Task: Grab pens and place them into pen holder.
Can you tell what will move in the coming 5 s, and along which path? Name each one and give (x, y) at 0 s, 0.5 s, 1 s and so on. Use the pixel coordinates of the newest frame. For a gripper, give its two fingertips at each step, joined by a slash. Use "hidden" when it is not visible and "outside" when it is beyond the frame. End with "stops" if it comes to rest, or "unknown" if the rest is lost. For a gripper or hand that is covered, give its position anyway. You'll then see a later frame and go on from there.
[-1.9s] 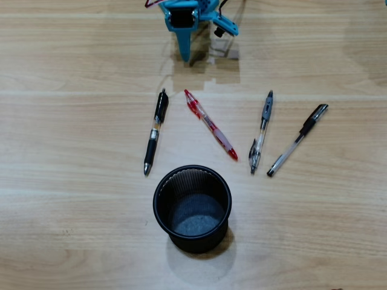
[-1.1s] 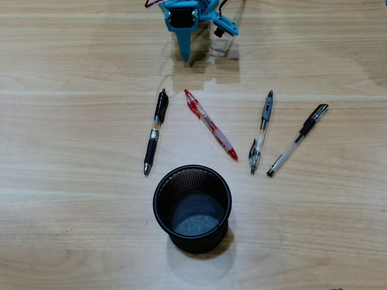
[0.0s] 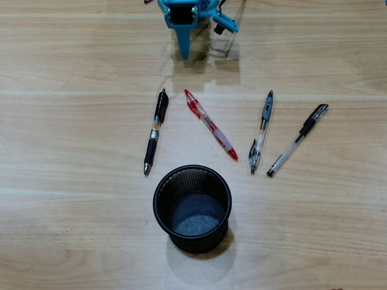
black click pen: (155, 132) (155, 132) (155, 132) (155, 132) (155, 132) (155, 132) (155, 132) (160, 132) (156, 120) (147, 92) (160, 94)
blue robot gripper: (185, 60)/(185, 59) (175, 69)/(177, 68) (165, 79)/(169, 78) (155, 91)/(162, 90) (148, 114)/(161, 113) (136, 137)/(166, 130) (144, 132)/(168, 129) (153, 131)/(167, 130) (152, 118)/(162, 118) (142, 93)/(155, 93) (151, 102)/(168, 102)

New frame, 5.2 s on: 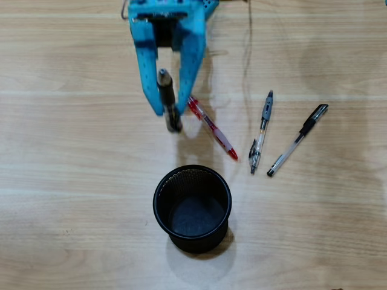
black click pen: (170, 103) (187, 186) (195, 198) (197, 209) (198, 220) stops
blue robot gripper: (160, 115)/(179, 115) (179, 191)/(195, 190) (188, 198)/(204, 198) (187, 163)/(198, 163) (185, 128)/(192, 129) (187, 103)/(197, 101) (189, 104)/(207, 98) (191, 105)/(216, 95) (197, 116)/(223, 103) (203, 128)/(229, 113) (209, 131)/(231, 118)

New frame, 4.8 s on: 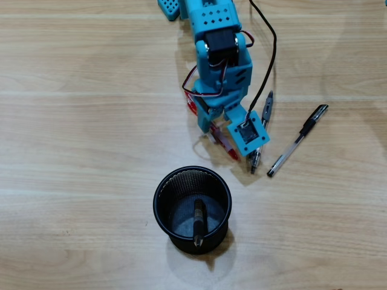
red pen: (210, 125) (219, 122) (221, 119) (211, 115) (200, 111) (197, 133) (206, 193) (211, 217) stops
blue robot gripper: (205, 133)/(232, 118) (214, 128)/(231, 119) (216, 124)/(227, 119) (203, 122)/(217, 118) (191, 119)/(207, 117) (188, 141)/(205, 139) (196, 194)/(213, 192) (205, 188)/(226, 186) (246, 127)/(260, 126) (287, 66)/(294, 66) (287, 67)/(295, 67)

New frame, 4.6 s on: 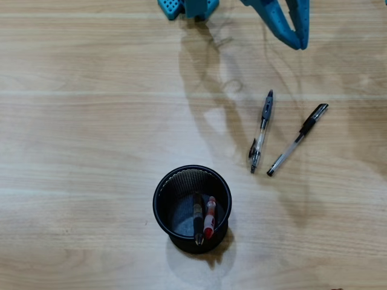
clear pen with grey grip: (261, 132) (261, 132) (261, 132) (261, 132) (261, 132) (261, 132) (261, 132) (272, 133) (255, 134) (242, 138) (229, 142)
blue robot gripper: (298, 50)/(304, 50) (283, 74)/(291, 73) (269, 98)/(279, 97) (250, 123)/(270, 121) (244, 129)/(275, 123) (248, 133)/(280, 126) (252, 139)/(279, 132) (267, 135)/(277, 133) (250, 135)/(261, 134) (236, 141)/(250, 140) (222, 148)/(240, 146)

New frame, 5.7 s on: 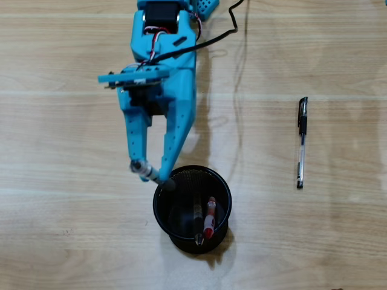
clear pen with grey grip: (152, 174) (176, 226) (189, 218) (185, 218) stops
blue robot gripper: (145, 181)/(163, 182) (134, 204)/(169, 202) (185, 202)/(195, 202) (245, 150)/(253, 151) (275, 131)/(281, 131) (297, 119)/(303, 120) (276, 98)/(282, 98) (266, 107)/(272, 107) (282, 124)/(288, 123) (297, 129)/(304, 128) (300, 137)/(314, 132)

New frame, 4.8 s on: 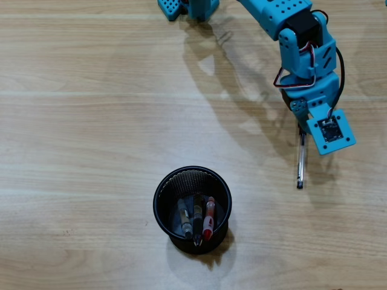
clear pen with black cap: (302, 141) (302, 141) (301, 140) (296, 141) (291, 142) (272, 142) (231, 141) (194, 151) (182, 199) (199, 203) (195, 209)
blue robot gripper: (307, 132)/(314, 130) (290, 145)/(314, 134) (281, 142)/(306, 133) (282, 143)/(301, 136) (282, 143)/(295, 138) (266, 146)/(277, 143) (226, 151)/(241, 149) (189, 164)/(207, 163) (167, 202)/(188, 202) (155, 206)/(191, 202) (134, 125)/(179, 129)

